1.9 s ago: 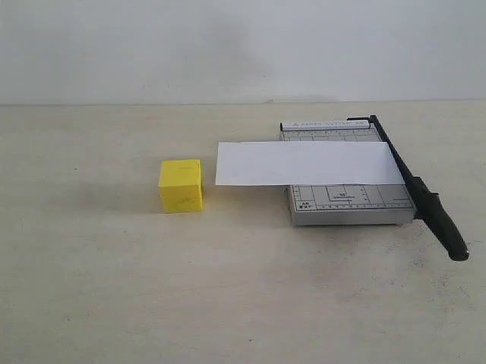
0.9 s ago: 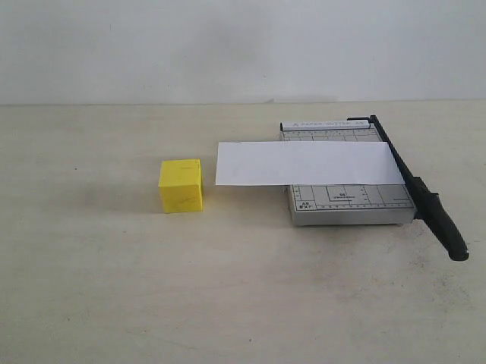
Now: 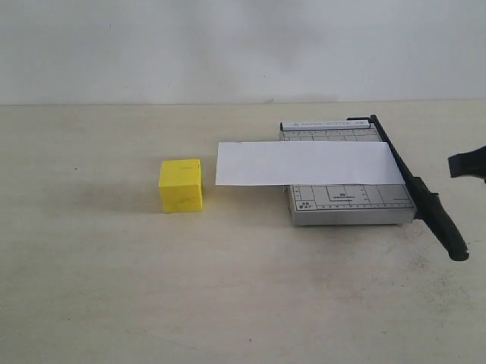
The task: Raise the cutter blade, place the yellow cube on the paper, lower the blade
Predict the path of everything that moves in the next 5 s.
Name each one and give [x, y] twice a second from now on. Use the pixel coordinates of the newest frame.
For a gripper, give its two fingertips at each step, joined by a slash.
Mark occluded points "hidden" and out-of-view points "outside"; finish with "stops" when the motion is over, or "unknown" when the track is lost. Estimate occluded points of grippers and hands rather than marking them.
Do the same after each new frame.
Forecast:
black cutter blade with handle: [422, 195] [422, 195] [422, 195] [424, 189] [429, 164] [434, 139] stops
robot's left gripper: outside outside outside outside outside outside outside outside outside outside [261, 65]/[264, 65]
robot's right gripper: outside outside [456, 207]/outside [457, 236]/[473, 236] [476, 175]/outside [484, 140]/outside outside outside outside outside outside

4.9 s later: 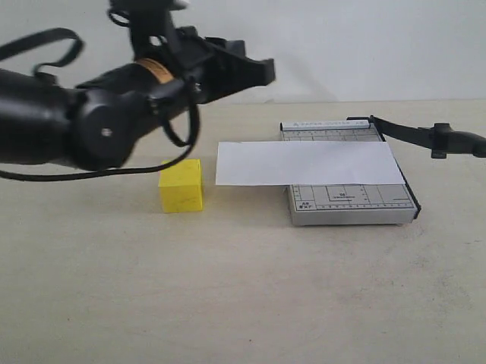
white paper strip: [308, 163] [308, 163] [308, 163] [324, 167] [334, 168] stops
robot's left gripper: [242, 53]/[245, 53] [329, 126]/[332, 127] [338, 161]/[340, 162] [371, 178]/[374, 179] [383, 176]/[386, 177] [403, 95]/[406, 96] [241, 136]/[245, 137] [134, 178]/[191, 180] [156, 163]/[222, 168] [171, 170]/[212, 176] [236, 113]/[276, 136]

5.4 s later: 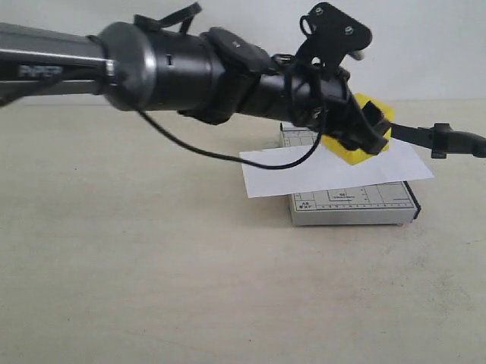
yellow cube: [358, 129] [354, 155] stops
robot's left gripper: [350, 100]/[387, 129] [352, 131]/[382, 157] [351, 129]/[382, 155] [347, 113]/[394, 151] [365, 92]/[393, 97] [387, 51]/[390, 51] [219, 79]/[222, 80] outside outside outside outside
robot's right gripper: outside outside outside outside outside outside outside outside outside outside [477, 118]/outside

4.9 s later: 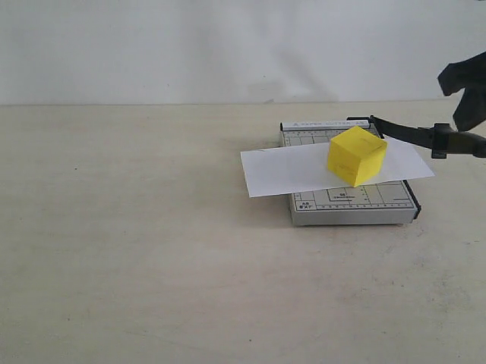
black cutter blade with handle: [434, 139] [434, 139] [424, 188] [424, 190] [424, 190] [424, 190] [424, 191] stops
robot's right gripper: [484, 108]/outside [483, 138]/outside [457, 228]/[474, 228] [443, 239]/[476, 241] [461, 266]/outside [451, 229]/[484, 231] [456, 243]/[471, 245] [449, 258]/outside outside outside outside

